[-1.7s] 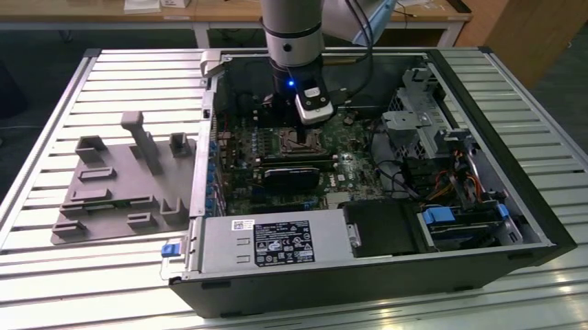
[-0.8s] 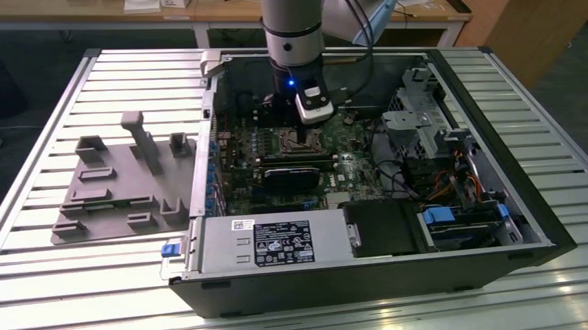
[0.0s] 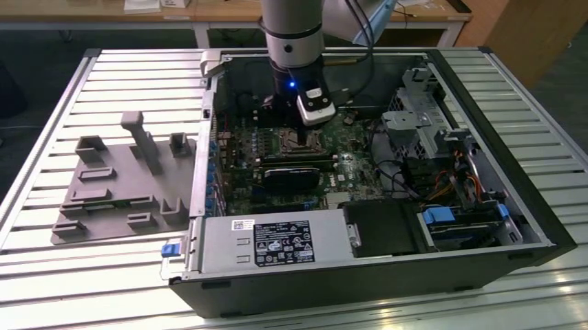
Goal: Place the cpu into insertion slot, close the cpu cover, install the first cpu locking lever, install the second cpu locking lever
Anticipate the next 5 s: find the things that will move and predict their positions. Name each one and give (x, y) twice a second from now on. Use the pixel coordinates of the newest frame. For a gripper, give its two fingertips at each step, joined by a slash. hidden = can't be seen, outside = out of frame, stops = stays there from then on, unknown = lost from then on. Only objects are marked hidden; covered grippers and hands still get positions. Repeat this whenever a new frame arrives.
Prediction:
second metal cpu locking lever: (313, 143) (312, 143) (311, 144) (310, 144) (309, 145) (308, 146) (307, 146) (306, 147) stops
gripper: (303, 145)/(303, 145) (303, 146)/(303, 146) (301, 148)/(301, 148) (299, 150)/(299, 150) (297, 151)/(297, 151) (296, 153)/(295, 153) (294, 154)/(294, 154) (292, 154)/(292, 154) (290, 155)/(290, 155) stops

